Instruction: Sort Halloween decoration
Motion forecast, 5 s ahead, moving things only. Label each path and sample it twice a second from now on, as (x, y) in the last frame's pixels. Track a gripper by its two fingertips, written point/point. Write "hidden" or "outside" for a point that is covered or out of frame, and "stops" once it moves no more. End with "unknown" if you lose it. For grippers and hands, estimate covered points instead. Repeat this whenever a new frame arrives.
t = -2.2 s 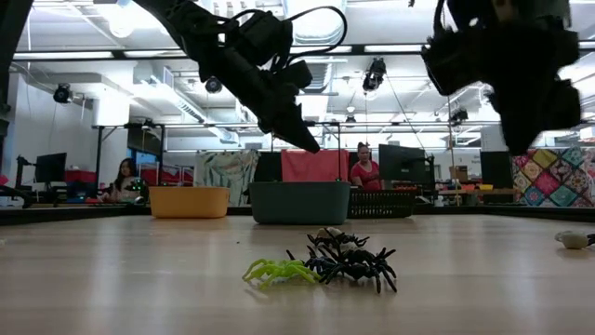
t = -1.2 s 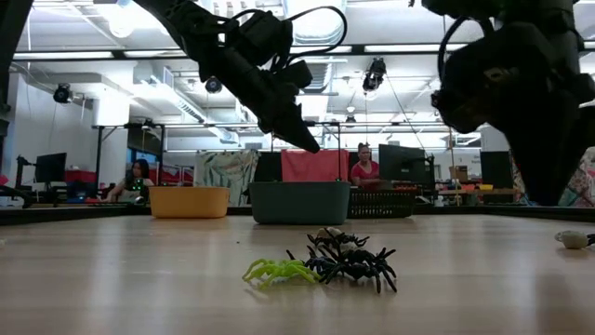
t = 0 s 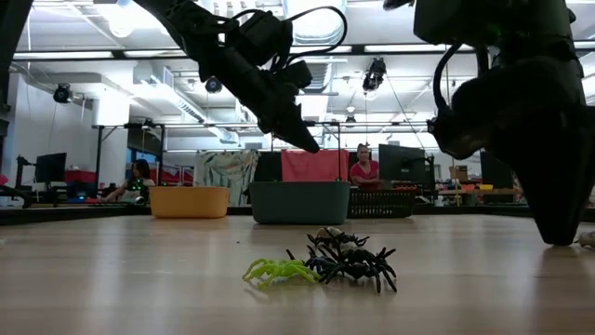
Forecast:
small white skull: (589, 240) (589, 240) (585, 240) (580, 239) (567, 239) (557, 239) (555, 239) (551, 238) (540, 234) (523, 227) hidden
robot's left gripper: (315, 150)/(316, 150) (315, 151)/(316, 150) (315, 150)/(316, 150) (315, 150)/(316, 150) (315, 150)/(316, 150) (315, 150)/(316, 150) (315, 151)/(316, 150) (315, 151)/(316, 150) (315, 151)/(316, 150) (316, 134)/(317, 134) (304, 89)/(304, 88)
robot's right gripper: (559, 240)/(564, 242) (553, 194)/(545, 199) outside/(583, 208) outside/(587, 243) outside/(593, 249) (589, 241)/(584, 240) (583, 225)/(558, 225) (568, 236)/(544, 234) (557, 242)/(546, 240) (487, 200)/(486, 200) (374, 145)/(374, 145)

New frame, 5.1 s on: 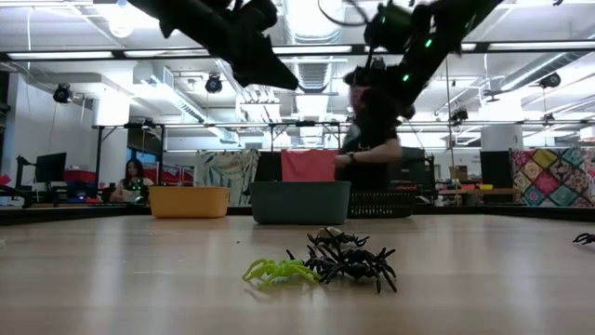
robot's left gripper: (296, 86)/(296, 84) (267, 98)/(267, 96) (255, 115)/(256, 113) (164, 159)/(166, 156) (73, 166)/(76, 163) outside outside outside outside outside (58, 181)/(58, 181)
robot's right gripper: (365, 145)/(365, 145) (373, 191)/(373, 191) (369, 188)/(375, 189) (353, 139)/(358, 142) (341, 105)/(344, 109) (338, 106)/(340, 110) stops

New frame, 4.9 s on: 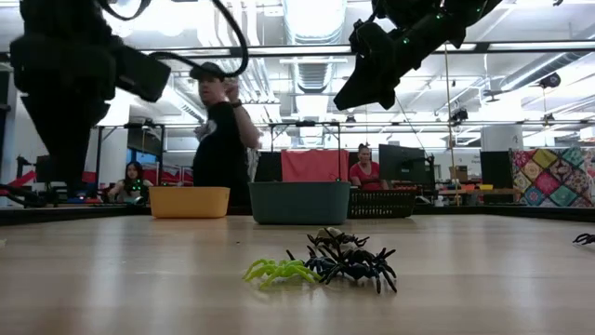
robot's left gripper: (72, 184)/(72, 184) outside outside outside outside outside outside outside outside (11, 192)/(9, 192) (40, 194)/(16, 198)
robot's right gripper: (336, 103)/(338, 107) (336, 102)/(338, 106) (335, 101)/(337, 105) (325, 91)/(326, 96) (317, 90)/(318, 95) (320, 65)/(319, 72) (322, 60)/(320, 67) (320, 84)/(319, 90) stops

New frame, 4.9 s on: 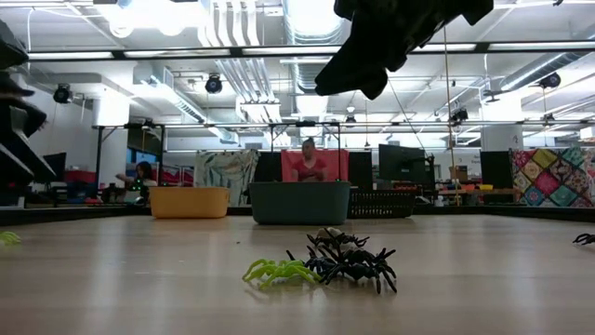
green toy spider: (5, 238) (5, 238) (5, 224) (6, 209) (6, 195) (87, 99) (181, 72) (239, 91) hidden hidden hidden
robot's left gripper: (48, 180)/(30, 182) (19, 233)/outside (3, 248)/outside outside (23, 188)/(22, 188) (100, 87)/(100, 87) (197, 62)/(197, 62) (268, 103)/(268, 103) (288, 148)/(288, 148) (285, 154)/(288, 152) (290, 102)/(291, 95)
robot's right gripper: (319, 85)/(319, 91) (321, 83)/(320, 90) (318, 79)/(317, 86) (318, 79)/(317, 86) (318, 79)/(317, 86) (318, 79)/(317, 86) (323, 86)/(322, 92) (328, 92)/(326, 97) (332, 96)/(330, 102) (331, 95)/(331, 102) (335, 95)/(338, 106)

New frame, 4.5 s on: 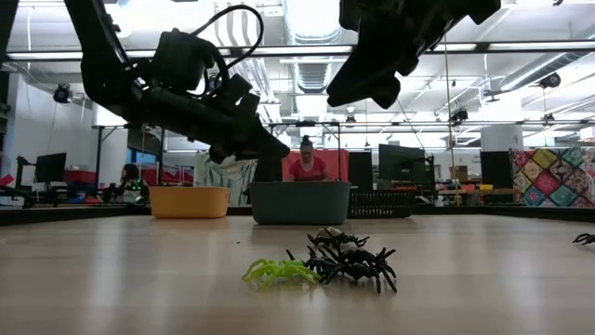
small white skull: (329, 235) (329, 235) (329, 235) (329, 235) (329, 235) (329, 235) (329, 235) (329, 235) (326, 233) (317, 205) hidden
robot's left gripper: (285, 154)/(288, 152) (290, 102)/(291, 95) (280, 69)/(278, 60) (273, 65)/(271, 55) (271, 69)/(269, 59) (270, 74)/(268, 64) stops
robot's right gripper: (331, 95)/(331, 102) (335, 95)/(338, 106) (343, 96)/(349, 109) (409, 129)/(408, 138) (363, 121)/(359, 127) (327, 172)/(325, 173) (331, 207)/(327, 203) (332, 232)/(328, 227) (332, 234)/(331, 233) (322, 210)/(322, 210) (330, 140)/(330, 140)

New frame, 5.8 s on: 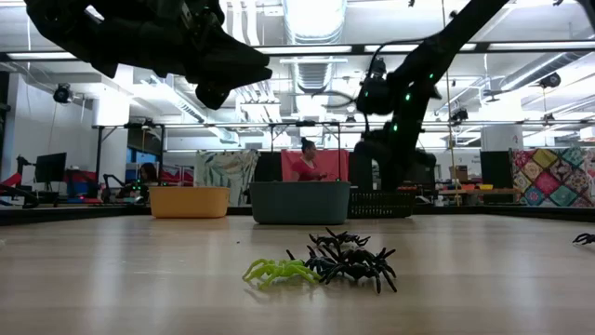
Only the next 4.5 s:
robot's left gripper: (270, 74)/(268, 64) (270, 78)/(269, 67) (256, 95)/(255, 82) (181, 119)/(176, 102) outside outside outside outside outside outside
robot's right gripper: (387, 193)/(387, 193) (379, 194)/(379, 194) (366, 182)/(374, 182) (342, 147)/(348, 149) (334, 127)/(337, 129) (331, 125)/(335, 127) (330, 125)/(334, 127) stops

